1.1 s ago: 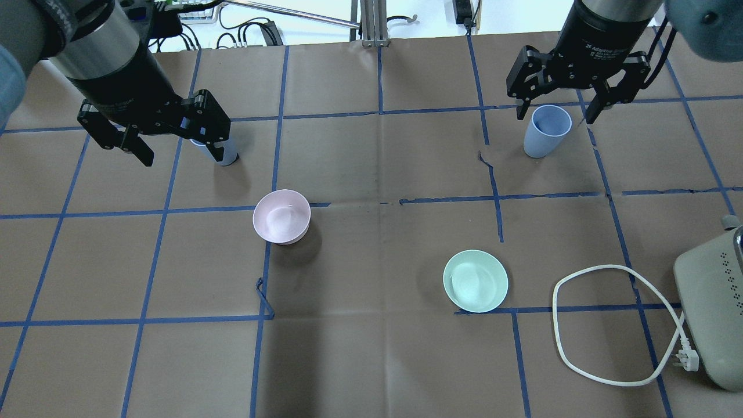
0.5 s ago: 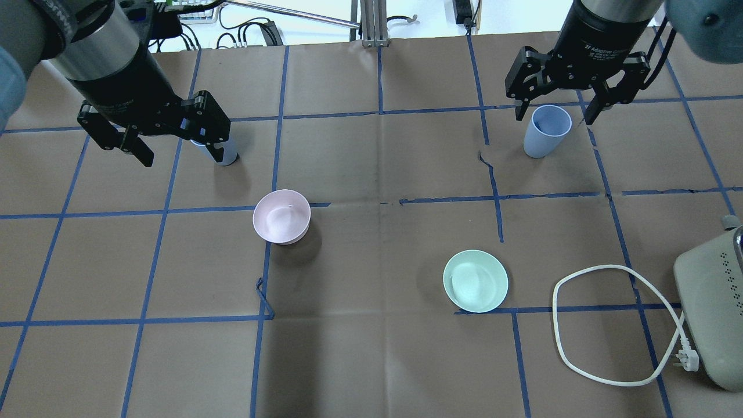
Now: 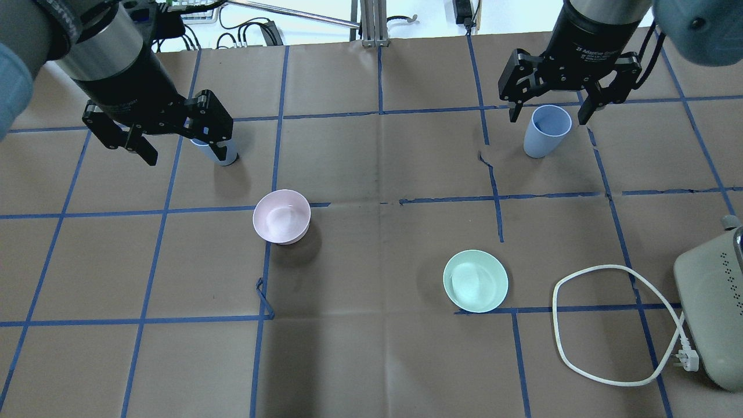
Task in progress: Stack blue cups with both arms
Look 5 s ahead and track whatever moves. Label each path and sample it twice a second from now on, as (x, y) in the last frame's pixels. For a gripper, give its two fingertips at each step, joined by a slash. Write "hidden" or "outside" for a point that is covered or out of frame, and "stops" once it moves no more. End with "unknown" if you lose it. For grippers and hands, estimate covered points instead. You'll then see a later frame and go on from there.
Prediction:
blue cup: (214, 140) (214, 140) (214, 140) (214, 140) (214, 140) (214, 140) (217, 138) (222, 134) (273, 125) (344, 125) (377, 132)
blue cup: (547, 131) (547, 131) (547, 131) (547, 131) (547, 131) (547, 131) (553, 125) (562, 116) (572, 113) stops
robot's left gripper: (160, 161)/(223, 156) (169, 152)/(228, 147) (183, 134)/(234, 132) (192, 125)/(235, 125) (205, 125)/(245, 125) (215, 134)/(250, 135) (226, 140)/(242, 140) (235, 134)/(237, 134) (280, 118)/(282, 118) (372, 121)/(374, 120) (390, 130)/(393, 130)
robot's right gripper: (515, 117)/(577, 119) (559, 88)/(615, 87) (586, 65)/(635, 62) (564, 93)/(606, 90) (552, 124)/(592, 121) (552, 131)/(585, 129) (566, 124)/(574, 123) (581, 109)/(583, 109) (602, 103)/(604, 103) stops

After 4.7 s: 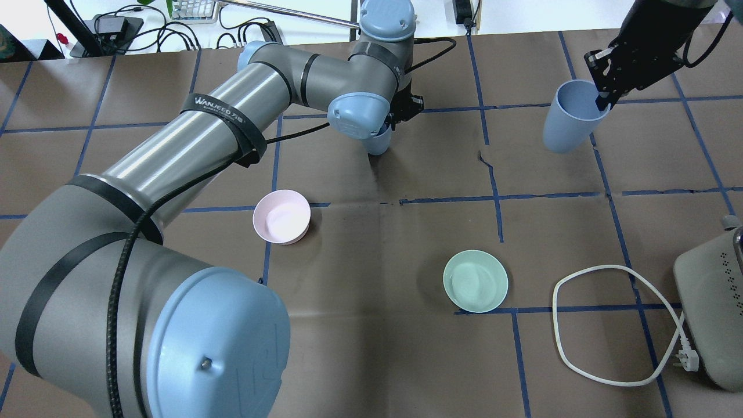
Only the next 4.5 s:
blue cup: (575, 115) (574, 116) (553, 102) (532, 87) (463, 85) (383, 103) (374, 109) (375, 113) (376, 118) (376, 120)
robot's left gripper: (389, 126)/(391, 126) (384, 134)/(398, 134) (360, 131)/(400, 130) (293, 136)/(341, 139) (250, 149)/(304, 154) (204, 161)/(263, 162) (194, 161)/(253, 160) (189, 159)/(250, 156) stops
robot's right gripper: (600, 107)/(603, 107) (599, 108)/(602, 108) (591, 96)/(594, 96) (541, 74)/(543, 74) (452, 82)/(454, 82) (398, 103)/(400, 103) (392, 105)/(394, 105) (393, 114)/(396, 114) (386, 107)/(406, 111) (406, 83)/(455, 89)

